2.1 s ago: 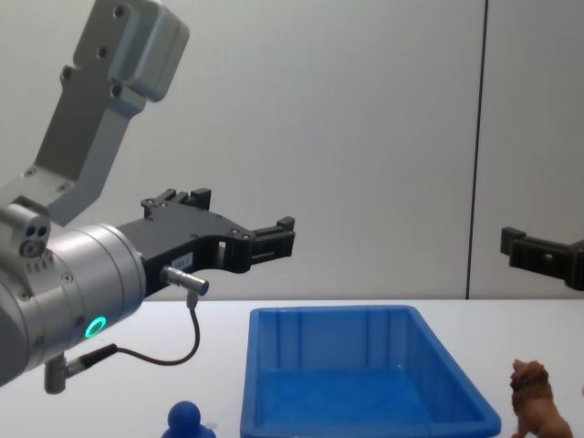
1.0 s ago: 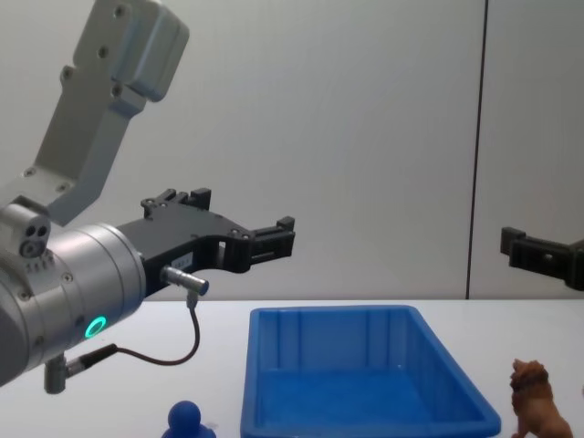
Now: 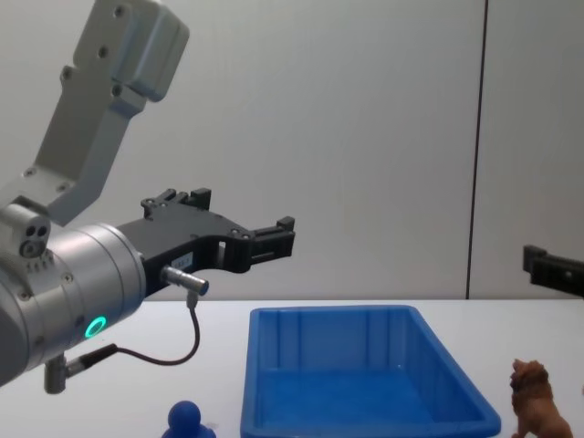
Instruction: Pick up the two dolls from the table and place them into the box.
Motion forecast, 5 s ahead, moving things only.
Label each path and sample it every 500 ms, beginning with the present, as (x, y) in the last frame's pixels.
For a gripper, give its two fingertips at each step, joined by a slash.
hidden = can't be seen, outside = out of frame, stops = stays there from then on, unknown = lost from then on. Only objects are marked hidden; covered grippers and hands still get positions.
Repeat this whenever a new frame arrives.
pink toy pig: hidden hidden hidden hidden hidden (582, 398) (582, 347) (544, 301) (466, 335) (380, 389) (328, 422)
robot's right gripper: (527, 262)/outside (562, 309)/outside (581, 361)/outside (582, 410)/outside outside outside outside (530, 314)/(562, 307) (426, 304)/(456, 295) (389, 311)/(454, 293) (439, 302)/(516, 285)

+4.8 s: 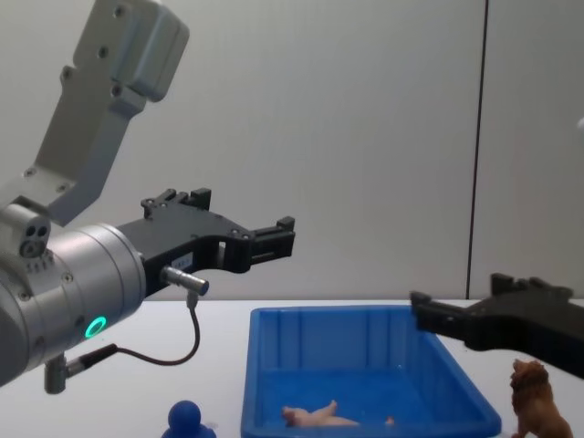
pink toy pig: (328, 422) (328, 422) (328, 422) (328, 422) (328, 422) (328, 422) (328, 422) (328, 422) (321, 422) (313, 422) (313, 422)
brown toy lion: (538, 407) (538, 407) (538, 407) (538, 407) (528, 406) (522, 370) (497, 305) (437, 324) (392, 367) (375, 378) (375, 378)
robot's right gripper: (416, 305)/(491, 286) (472, 310)/(553, 293) (497, 356)/(580, 339) (502, 415)/(580, 398) outside/(547, 431) (513, 411)/(539, 405) (495, 325)/(522, 319) (419, 296)/(443, 289) (374, 302)/(426, 286) (421, 288)/(497, 270) (473, 284)/(555, 268)

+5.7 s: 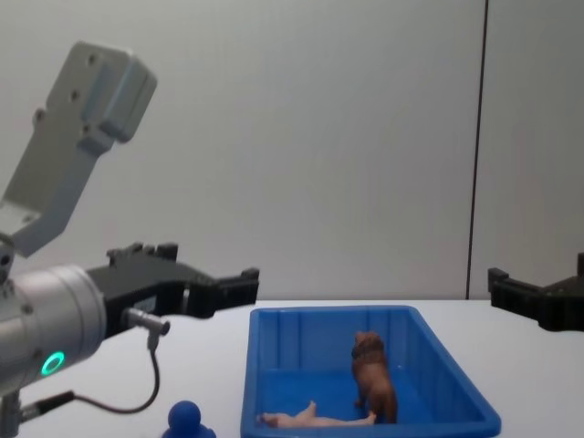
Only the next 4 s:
blue rubber duck: (187, 429) (187, 429) (187, 429) (187, 429) (185, 429) (188, 412) (225, 331) (295, 267) (342, 403)
robot's left gripper: (171, 257)/(246, 282) (151, 309)/(224, 335) (141, 345)/(212, 372) (143, 372)/(212, 399) (157, 408)/(197, 424) (173, 394)/(191, 402) (218, 307)/(231, 312) (281, 246)/(301, 254) (312, 219)/(366, 242)

